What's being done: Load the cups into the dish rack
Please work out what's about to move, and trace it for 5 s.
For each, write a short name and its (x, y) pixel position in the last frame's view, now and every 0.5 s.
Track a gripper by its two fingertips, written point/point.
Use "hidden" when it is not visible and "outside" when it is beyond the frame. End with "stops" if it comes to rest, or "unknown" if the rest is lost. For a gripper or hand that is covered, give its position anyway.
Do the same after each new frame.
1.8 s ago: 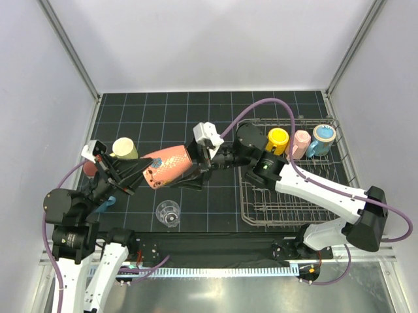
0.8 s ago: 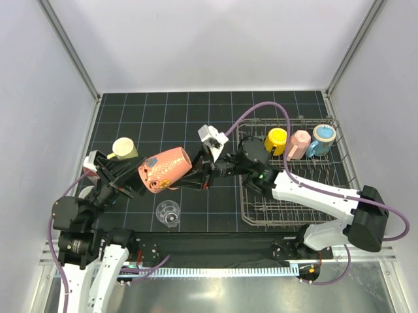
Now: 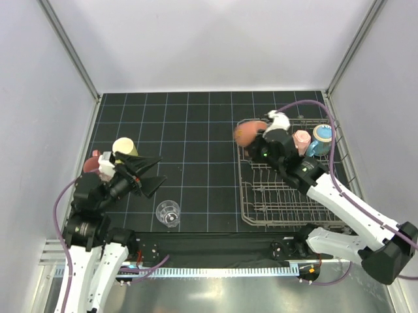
orange floral mug: (251, 134) (309, 165) (332, 180) (335, 183) stops
left gripper: (161, 158)/(167, 177) (168, 159)/(166, 176) (169, 161)/(168, 177) (170, 162)/(168, 177) (169, 162)/(168, 178) (159, 159)/(156, 168) (145, 161)/(139, 163) (142, 155)/(132, 156) (144, 144)/(131, 147) (146, 140)/(131, 144) (148, 143)/(131, 147)
right gripper: (246, 151)/(249, 147) (299, 174)/(302, 172) (318, 186)/(322, 184) (321, 188)/(324, 186) (325, 190)/(317, 179) (300, 177)/(291, 167) (247, 182)/(249, 173) (227, 189)/(235, 178) (226, 190)/(236, 180) (226, 191)/(237, 181) (224, 193)/(237, 181)

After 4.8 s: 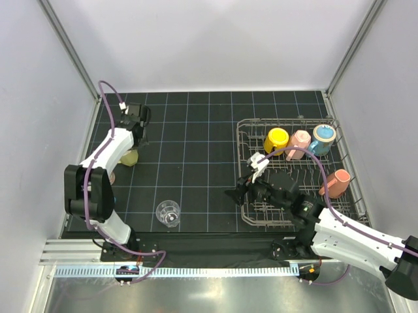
pale yellow faceted mug: (125, 151) (125, 152) (124, 156) (146, 152) (167, 152) (165, 164) (162, 175) (159, 177) (158, 176) (168, 170) (210, 148)
left gripper: (148, 142)/(131, 146) (146, 144)/(132, 148) (139, 150)/(133, 150) (150, 144)/(146, 146) (164, 144)/(162, 148) (158, 157)/(156, 161) (152, 168)/(151, 172) (147, 171)/(146, 175) (146, 170)/(145, 178) (144, 171)/(145, 185) (142, 178)/(144, 188)
right gripper: (225, 192)/(237, 181) (223, 193)/(236, 181) (224, 192)/(236, 181) (221, 192)/(232, 180) (210, 196)/(224, 178) (190, 204)/(200, 183) (173, 208)/(180, 185) (162, 201)/(172, 184) (158, 195)/(166, 188) (168, 187)/(172, 185) (209, 165)/(213, 163)

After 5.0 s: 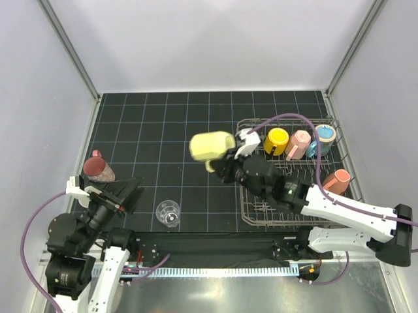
pale yellow faceted mug: (212, 147) (303, 154) (308, 176) (307, 182) stops
left gripper: (142, 178)/(144, 188) (149, 172)/(146, 182) (153, 172)/(149, 183) (154, 173)/(150, 184) (155, 173)/(150, 185) (154, 173)/(147, 185) (150, 173)/(142, 183) (135, 169)/(127, 174) (126, 158)/(114, 162) (116, 155)/(101, 159) (116, 160)/(100, 164)
right gripper: (210, 164)/(214, 162) (288, 169)/(292, 166) (294, 185)/(298, 182) (294, 191)/(298, 189) (294, 190)/(296, 185) (293, 183)/(288, 174) (286, 177)/(278, 163) (261, 172)/(265, 157) (251, 170)/(266, 158) stops

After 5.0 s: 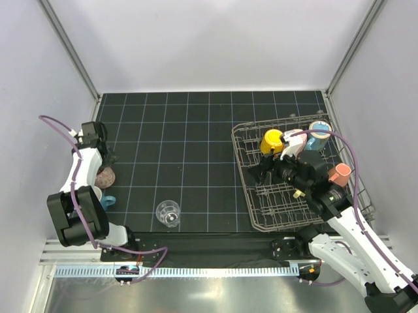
pink mug with white pattern: (99, 168) (102, 174) (120, 164) (160, 176) (191, 184) (201, 178) (204, 165) (207, 161) (206, 157) (203, 153) (207, 136)
left gripper: (116, 160)/(100, 164) (110, 166)/(104, 167) (126, 160)/(121, 162) (163, 180)/(160, 179) (191, 194)/(188, 191) (197, 191)/(194, 187) (202, 180)/(200, 177) (206, 176)/(203, 173) (206, 174)/(202, 171) (204, 172)/(201, 168) (204, 169)/(198, 156)
right gripper: (248, 170)/(264, 158) (248, 170)/(264, 158) (250, 169)/(263, 156) (243, 179)/(257, 165) (235, 188)/(248, 182) (228, 192)/(238, 207) (222, 170)/(228, 189) (214, 154)/(219, 174) (211, 156)/(217, 171) (209, 160)/(214, 167) (210, 151)/(214, 155)

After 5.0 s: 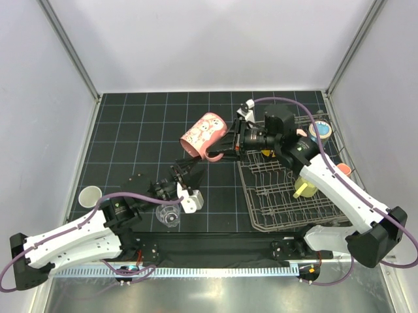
pink mug with white pattern: (204, 136) (242, 138) (282, 172) (283, 177) (283, 181) (282, 183) (283, 186) stops
left gripper: (204, 170)/(199, 157) (204, 169)/(186, 148) (208, 155)/(183, 134) (203, 149)/(176, 132) (199, 144)/(169, 131) (194, 141)/(163, 131) (191, 140)/(160, 132) (189, 147)/(162, 137) (183, 167)/(166, 159) (189, 198)/(177, 192) (185, 212)/(171, 209)
right gripper: (206, 151)/(211, 155) (239, 156)/(243, 159) (279, 189)/(282, 191) (277, 192)/(280, 194) (274, 195)/(277, 197) (268, 197)/(272, 200) (267, 201)/(274, 204) (262, 202)/(276, 206) (260, 198)/(271, 203) (254, 198)/(262, 206) (246, 198)/(254, 208)

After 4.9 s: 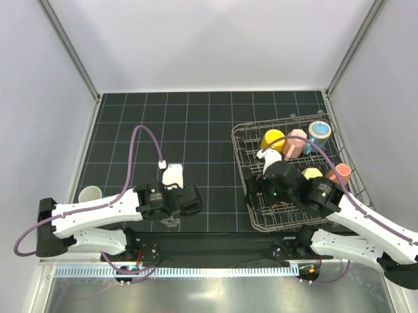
clear glass tumbler: (168, 213) (168, 213) (168, 213) (172, 211) (182, 181) (215, 187) (221, 191) (221, 191) (217, 186) (236, 168) (300, 168)
left gripper: (185, 211)/(171, 208) (184, 216)/(170, 213) (178, 217)/(174, 215) (179, 211)/(174, 209) (181, 183)/(179, 186) (209, 193)/(207, 196) (214, 197)/(212, 200) (214, 198)/(212, 201) (206, 198)/(204, 183) (192, 188)/(188, 181) (208, 193)/(202, 191)
right gripper: (246, 198)/(254, 208) (246, 199)/(253, 209) (241, 200)/(248, 207) (240, 200)/(247, 209) (231, 207)/(247, 187) (224, 210)/(235, 182) (230, 210)/(237, 180) (229, 204)/(238, 179) (225, 196)/(233, 176) (237, 172)/(243, 162) (297, 171)/(295, 160)

